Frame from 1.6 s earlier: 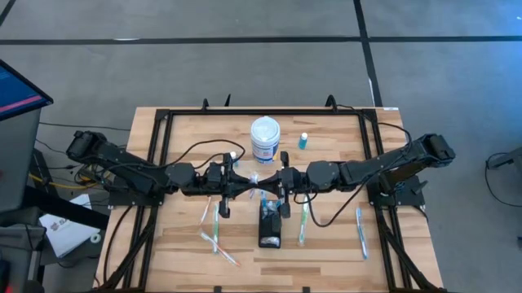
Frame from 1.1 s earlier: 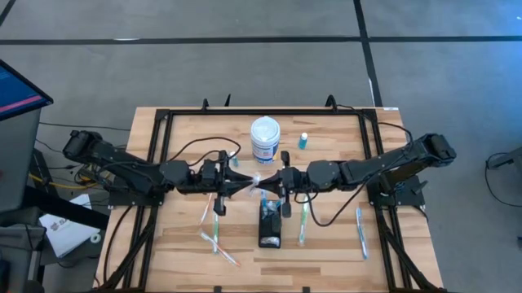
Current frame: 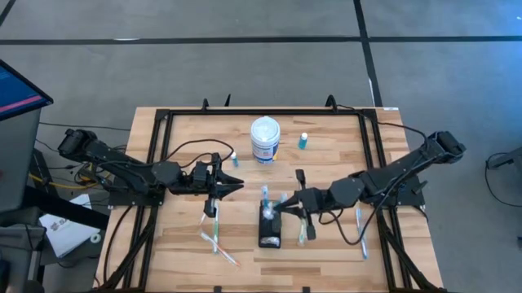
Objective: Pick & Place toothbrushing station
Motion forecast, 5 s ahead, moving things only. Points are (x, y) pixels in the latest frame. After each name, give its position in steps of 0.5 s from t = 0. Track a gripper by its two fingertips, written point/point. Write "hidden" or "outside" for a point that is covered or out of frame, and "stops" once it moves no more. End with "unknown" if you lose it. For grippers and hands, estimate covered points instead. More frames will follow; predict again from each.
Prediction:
wrapped purple toothbrush: (268, 212) (272, 217) (275, 223) (274, 227) (273, 232) (273, 234) (274, 228) (272, 224) (269, 226) (267, 229) (265, 234)
robot's right gripper: (273, 209)/(273, 209) (280, 218)/(280, 218) (282, 220)/(282, 220) (287, 224)/(287, 224) (280, 233)/(280, 233) (277, 233)/(277, 233) (280, 225)/(280, 225) (275, 222)/(275, 222) (272, 225)/(272, 225) (273, 227)/(273, 227) (264, 229)/(264, 229)

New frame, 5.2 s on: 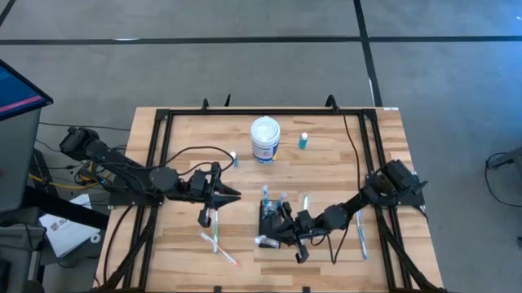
wrapped purple toothbrush: (264, 236) (267, 234) (272, 232) stops
robot's right gripper: (266, 235)/(266, 235) (270, 232)/(270, 232) (277, 230)/(277, 230) (281, 228)/(281, 228) (285, 231)/(285, 231) (298, 220)/(298, 220) (309, 217)/(309, 217) (305, 221)/(305, 221) (305, 222)/(305, 222) (306, 222)/(303, 218) (307, 224)/(301, 217)

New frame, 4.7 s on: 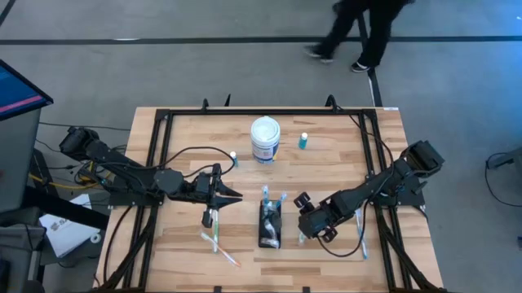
wrapped green toothbrush: (303, 221) (303, 221) (302, 222) (304, 222) (307, 223) (307, 222) (303, 219) (294, 217) (282, 209) (272, 202) (268, 197)
robot's left gripper: (243, 196)/(242, 199) (243, 196)/(242, 199) (243, 197)/(242, 200) (243, 197)/(242, 200) (243, 197)/(242, 200) (243, 197)/(242, 200) (243, 197)/(242, 200) (243, 197)/(242, 200) (243, 196)/(242, 199) (243, 192)/(243, 195) (244, 185)/(244, 188)
robot's right gripper: (307, 223)/(302, 217) (307, 224)/(301, 216) (305, 225)/(300, 218) (306, 226)/(303, 222) (306, 226)/(306, 225) (306, 225)/(306, 224) (303, 221)/(303, 221) (295, 220)/(295, 220) (285, 209)/(285, 209) (274, 199)/(274, 199) (272, 196)/(272, 196)

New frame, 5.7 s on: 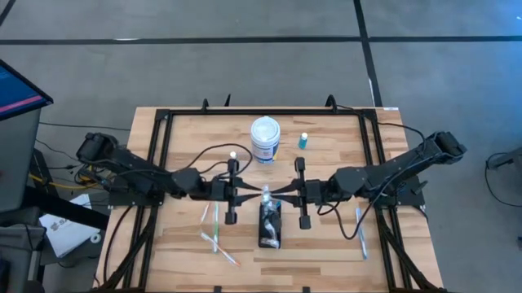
wrapped green toothbrush: (266, 195) (267, 195) (267, 195) (266, 194) (265, 194) (265, 194) (262, 193) (258, 192) (258, 196) (260, 201) (262, 205)
robot's left gripper: (262, 191)/(262, 194) (272, 187)/(272, 198) (272, 186)/(272, 197) (273, 184)/(273, 193) (276, 188)/(276, 191) (275, 191)/(275, 192) (270, 193)/(270, 193) (264, 192)/(264, 193) (258, 197)/(258, 198) (260, 202)/(260, 203) (265, 206)/(265, 207)

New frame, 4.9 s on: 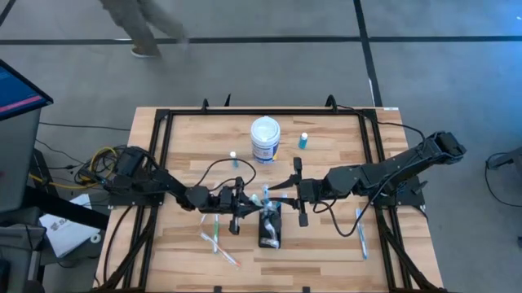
robot's left gripper: (263, 205)/(263, 206) (266, 205)/(266, 206) (266, 204)/(266, 205) (267, 205)/(267, 206) (266, 206)/(267, 207) (266, 205)/(267, 208) (266, 204)/(267, 207) (265, 202)/(265, 206) (267, 196)/(267, 201) (273, 197)/(273, 201) (276, 195)/(276, 201)

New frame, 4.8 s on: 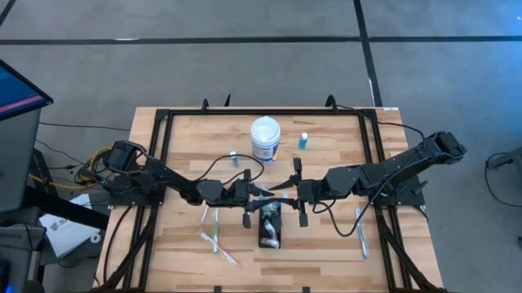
wrapped pink toothbrush: (210, 203) (210, 203) (210, 203) (210, 203) (210, 203) (210, 203) (209, 202) (208, 201) (207, 199) (209, 197) (220, 194)
robot's left gripper: (274, 195)/(274, 199) (276, 192)/(275, 202) (265, 190)/(265, 200) (244, 192)/(245, 198) (222, 193)/(224, 198) (205, 187)/(210, 192) (205, 188)/(211, 192) (207, 191)/(212, 196) (209, 192)/(210, 193) (211, 191)/(211, 191) (223, 186)/(223, 186)

